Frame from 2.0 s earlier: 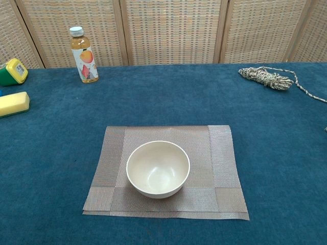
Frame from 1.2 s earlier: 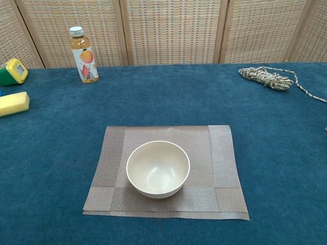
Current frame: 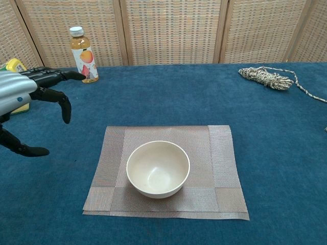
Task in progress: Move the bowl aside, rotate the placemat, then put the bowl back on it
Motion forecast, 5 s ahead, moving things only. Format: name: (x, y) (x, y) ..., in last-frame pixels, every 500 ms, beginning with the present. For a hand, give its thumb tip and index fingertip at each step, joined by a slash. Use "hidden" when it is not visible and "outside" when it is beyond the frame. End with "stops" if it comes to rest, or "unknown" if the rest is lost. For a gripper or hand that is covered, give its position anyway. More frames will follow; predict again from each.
cream bowl: (158, 169) (158, 169) (158, 169) (160, 169) (148, 161) (105, 139) (54, 128) (10, 134) (1, 141) (8, 143) (5, 151)
left robot hand: (49, 152)/(67, 122) (79, 171)/(99, 144) (107, 180)/(128, 155) (127, 183)/(137, 168) (121, 177)/(126, 168) (81, 158)/(84, 150) (38, 148)/(38, 140) (6, 153)/(6, 145) (0, 158)/(0, 150) (0, 163)/(0, 149) (0, 161)/(0, 117)

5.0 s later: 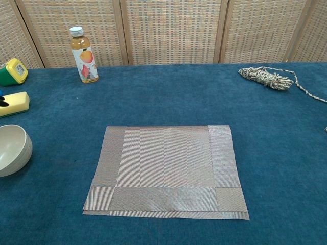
brown woven placemat: (168, 173) (168, 173) (168, 173) (168, 173) (168, 173) (168, 173) (169, 172) (171, 171) (172, 171) (174, 170) (175, 169)
left robot hand: (0, 161)/(0, 117) (0, 137)/(14, 78) (46, 169)/(80, 113) (76, 198)/(118, 143) (84, 208)/(127, 154) (83, 208)/(125, 155) (91, 207)/(131, 158) (101, 199)/(133, 162) (99, 199)/(132, 163) (104, 194)/(134, 162) (106, 191)/(135, 163)

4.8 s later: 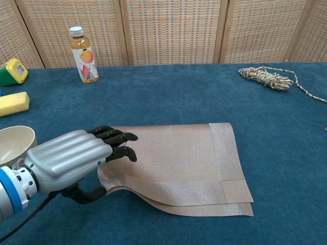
brown woven placemat: (175, 169) (176, 169) (176, 169) (174, 170) (172, 170) (172, 170) (171, 170) (169, 168) (167, 156) (164, 146) (162, 149)
left robot hand: (106, 190)/(135, 161) (106, 192)/(135, 165) (104, 189)/(132, 162) (104, 186)/(131, 160) (104, 184)/(129, 161) (108, 181)/(120, 175) (106, 159)/(113, 156) (102, 122)/(106, 121) (100, 79)/(104, 76) (101, 68)/(104, 63) (102, 69)/(104, 66)

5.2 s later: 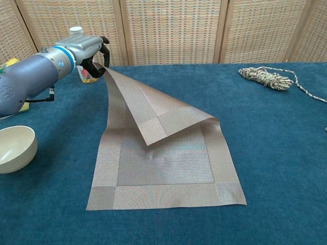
left robot hand: (104, 69)/(106, 67) (102, 70)/(104, 68) (99, 73)/(100, 72) (107, 84)/(112, 71) (119, 83)/(128, 66) (134, 77)/(140, 62) (135, 75)/(142, 58) (112, 71)/(125, 39) (6, 94)/(22, 33) outside outside

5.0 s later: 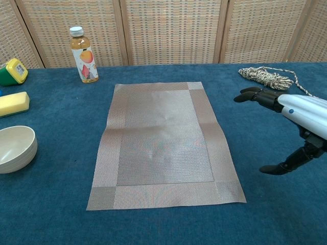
brown woven placemat: (163, 148) (163, 148) (163, 148) (163, 148) (162, 146) (160, 143) (158, 143) (157, 143) (158, 142) (172, 146) (214, 162)
right robot hand: (260, 169)/(235, 100) (245, 194)/(219, 125) (239, 211)/(213, 140) (232, 212)/(208, 143) (227, 202)/(206, 141) (225, 178)/(208, 131) (220, 177)/(206, 145) (216, 175)/(215, 162) (218, 172)/(221, 167) (246, 169)/(249, 164) (308, 175)/(310, 169)

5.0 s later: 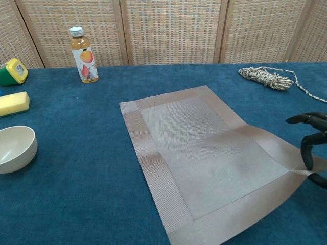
brown woven placemat: (214, 162) (237, 153) (245, 139) (240, 139) stops
left robot hand: outside outside outside outside outside (0, 87)/(18, 28) (56, 92)/(82, 42) (96, 114)/(123, 72) (120, 127)/(147, 90) (133, 128)/(159, 96) (144, 119)/(167, 95)
right robot hand: (308, 175)/(310, 169) (326, 134)/(326, 128) (326, 104)/(325, 99) (326, 101)/(326, 86) outside outside outside outside outside outside outside

